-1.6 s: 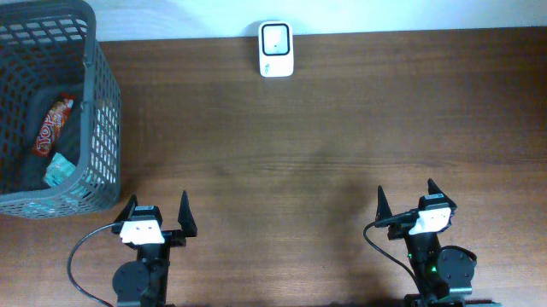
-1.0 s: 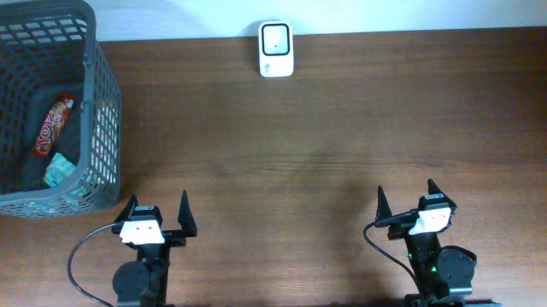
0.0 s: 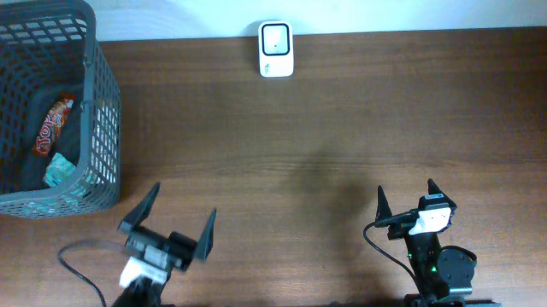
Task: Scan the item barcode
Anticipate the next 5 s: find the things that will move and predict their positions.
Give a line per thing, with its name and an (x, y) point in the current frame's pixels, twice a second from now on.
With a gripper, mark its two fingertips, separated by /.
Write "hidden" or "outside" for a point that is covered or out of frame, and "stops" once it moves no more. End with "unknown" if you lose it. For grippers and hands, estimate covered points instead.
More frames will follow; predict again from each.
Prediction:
teal soft pouch: (60, 171) (60, 171) (60, 171) (60, 171) hidden hidden (26, 96) (179, 40) (279, 119) (282, 126) (282, 126)
left gripper: (159, 182)/(215, 208) (109, 147)/(153, 172) (59, 113)/(91, 136) (9, 78)/(29, 101) (28, 107)/(46, 123) (47, 135)/(63, 144) (12, 85)/(26, 80) (164, 17)/(173, 34) (275, 107)/(292, 107) (265, 61)/(297, 67) (17, 12)/(38, 32)

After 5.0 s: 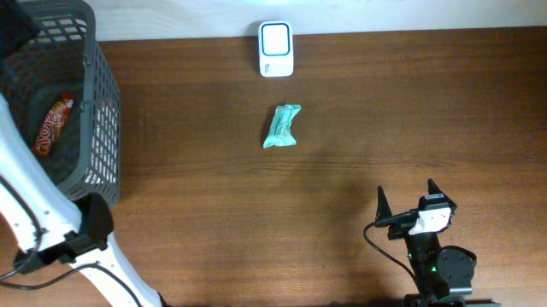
white tube with gold cap: hidden hidden hidden hidden (30, 71) (149, 42) (309, 98) (314, 139) stops
left gripper: (17, 12)/(38, 32) (32, 82)/(53, 89) (46, 152)/(68, 145) (48, 153)/(68, 148) (15, 60)/(31, 75) (129, 17)/(141, 31) (302, 77)/(312, 97) (281, 107)/(303, 112) (140, 16)/(152, 34) (10, 98)/(26, 106) (37, 156)/(58, 150)

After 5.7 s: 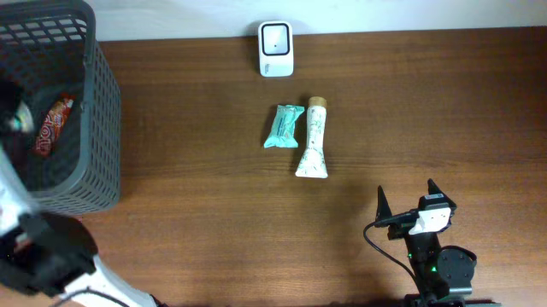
small teal tissue pack: (21, 118) (186, 44) (249, 123) (249, 137) stops
red candy bar: (53, 125) (53, 125) (53, 125) (53, 125) (53, 125) (55, 125) (57, 125) (40, 84) (121, 49) (287, 98) (293, 119)
left gripper: (9, 125)/(22, 102) (177, 36)/(179, 57) (243, 114)/(267, 114) (246, 75)/(275, 80) (27, 3)/(53, 15) (41, 94)/(64, 99) (47, 128)/(67, 129) (30, 90)/(44, 99) (112, 46)/(119, 70) (281, 95)/(287, 115) (287, 120)/(298, 130)

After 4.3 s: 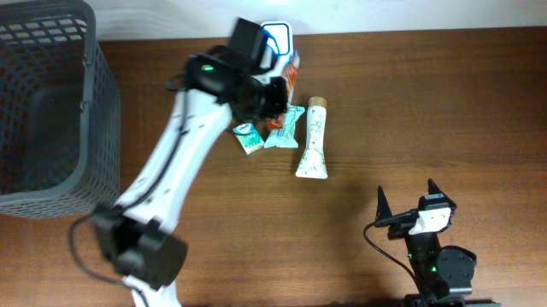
white tube with gold cap: (314, 139) (314, 139) (314, 139) (314, 139) (315, 140) (315, 140) (315, 140) (317, 122) (321, 93) (310, 60) (336, 34)
red candy bar: (285, 90) (291, 111) (297, 131) (299, 139) (299, 139) (299, 139) (299, 139) (302, 140) (307, 141) stops
left gripper: (279, 85)/(283, 109) (284, 110)/(294, 124) (290, 135)/(305, 139) (227, 84)/(248, 91) (158, 24)/(182, 36) (149, 23)/(173, 31) stops
right gripper: (379, 186)/(430, 179) (379, 186)/(430, 179) (379, 186)/(430, 179) (379, 186)/(430, 179) (378, 198)/(427, 180) (376, 229)/(419, 181) (324, 155)/(359, 148) (306, 116)/(335, 122) (310, 98)/(334, 100) (301, 76)/(320, 75) (326, 55)/(342, 56)

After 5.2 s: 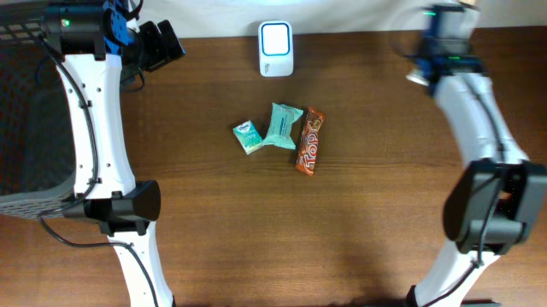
white tube with gold cap: (441, 46) (521, 137) stops
red candy bar: (310, 142) (310, 142) (311, 142) (312, 142) (298, 64) (358, 33) (482, 114) (536, 162) stops
right gripper: (421, 58)/(438, 67) (526, 121)/(537, 142) (436, 127)/(448, 141) (346, 134)/(360, 140) (296, 67)/(309, 70) (350, 33)/(366, 37) (478, 101)/(490, 114) (538, 120)/(545, 150) (363, 96)/(392, 113) (292, 113)/(317, 118) (270, 94)/(289, 94)

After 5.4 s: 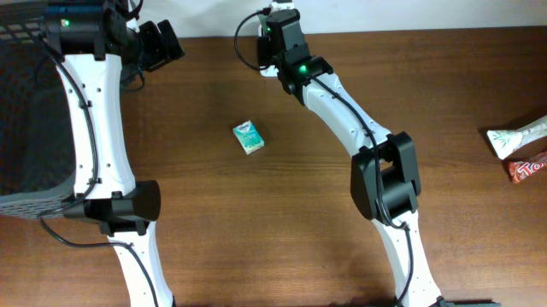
teal soft pouch: hidden hidden (488, 113) (498, 94) (500, 90) stops
small teal tissue pack: (249, 137) (249, 137) (249, 137) (249, 137) (249, 137) (249, 137) (249, 137) (253, 137) (265, 137) (277, 137) (284, 137)
right gripper: (263, 49)/(279, 46) (358, 62)/(373, 65) (482, 89)/(499, 102) (391, 84)/(426, 109) (303, 101)/(349, 112) (261, 116)/(301, 121) (251, 125)/(273, 136) (248, 131)/(261, 144) (256, 135)/(272, 140) (265, 139)/(284, 137) (270, 142)/(291, 135)

